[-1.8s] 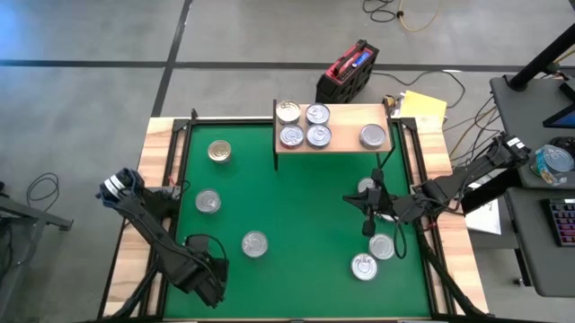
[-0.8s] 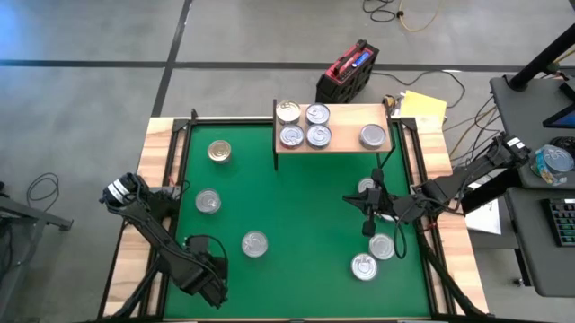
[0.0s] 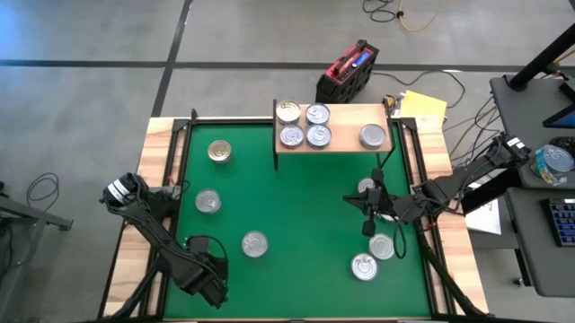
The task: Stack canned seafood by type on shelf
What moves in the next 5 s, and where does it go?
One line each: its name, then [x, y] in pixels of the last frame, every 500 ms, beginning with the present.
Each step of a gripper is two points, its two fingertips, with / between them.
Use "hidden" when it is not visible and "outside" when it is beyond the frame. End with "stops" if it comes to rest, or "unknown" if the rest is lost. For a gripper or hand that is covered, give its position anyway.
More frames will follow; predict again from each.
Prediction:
pink-labeled seafood can: hidden hidden hidden hidden hidden hidden hidden [229, 236] [248, 223] [273, 206] [297, 189]
robot's left gripper: [186, 262]/[202, 264] [186, 261]/[202, 264] [185, 259]/[201, 262] [186, 260]/[202, 262] [189, 261]/[203, 263] [190, 262]/[203, 265] [192, 261]/[202, 265] [205, 246]/[215, 250] [237, 217]/[246, 224] [268, 201]/[275, 211] [287, 183]/[292, 193]

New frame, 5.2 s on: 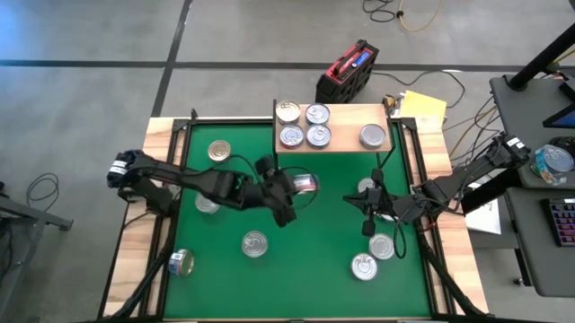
pink-labeled seafood can: [305, 183] [298, 163] [291, 155] [289, 168] [288, 172] [289, 171] [296, 176] [297, 182] [298, 181] [299, 176] [301, 156]
robot's left gripper: [293, 177]/[297, 188] [290, 159]/[293, 169] [284, 152]/[286, 161] [284, 172]/[284, 176] [283, 177]/[283, 178] [284, 178]/[285, 179] [291, 183]/[292, 183] [291, 188]/[292, 188] [291, 188]/[292, 189] [291, 185]/[291, 187] [286, 170]/[281, 179]
robot's right gripper: [343, 198]/[343, 198] [341, 193]/[341, 193] [339, 170]/[339, 170] [332, 180]/[332, 180] [319, 188]/[319, 188] [315, 189]/[314, 186] [312, 186]/[310, 186] [305, 183]/[302, 183] [305, 183]/[303, 183] [306, 181]/[304, 180] [315, 163]/[316, 159]

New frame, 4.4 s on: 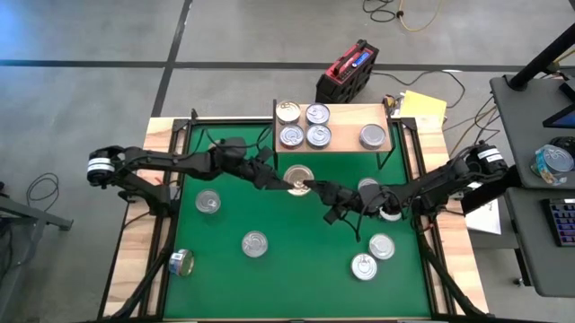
pink-labeled seafood can: [298, 180] [301, 160] [303, 140] [304, 122] [297, 112] [293, 110] stops
robot's left gripper: [292, 186]/[292, 188] [288, 172]/[284, 180] [271, 157]/[271, 170] [264, 160]/[267, 175] [261, 166]/[264, 181] [260, 175]/[262, 190] [261, 176]/[263, 191] [261, 176]/[263, 191] [259, 166]/[263, 181] [240, 145]/[250, 157] [242, 148]/[252, 160]
robot's right gripper: [305, 182]/[303, 182] [313, 168]/[314, 165] [312, 146]/[315, 140] [305, 131]/[308, 123] [297, 118]/[300, 110] [297, 118]/[299, 108] [296, 120]/[296, 110] [294, 117]/[293, 107] stops

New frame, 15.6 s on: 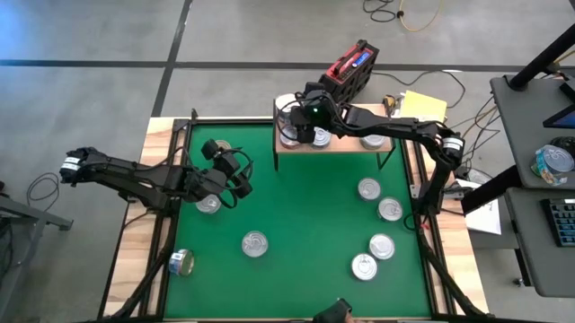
robot's left gripper: [243, 148]/[252, 160] [243, 148]/[252, 160] [246, 153]/[255, 165] [251, 163]/[260, 176] [262, 176]/[269, 189] [271, 189]/[278, 202] [280, 194]/[285, 208] stops
robot's right gripper: [293, 116]/[296, 100] [294, 116]/[297, 100] [315, 132]/[318, 118] [323, 156]/[326, 145] [320, 187]/[322, 178] [328, 201]/[331, 194] [360, 203]/[363, 199] [369, 196]/[371, 194] [369, 187]/[369, 187] stops

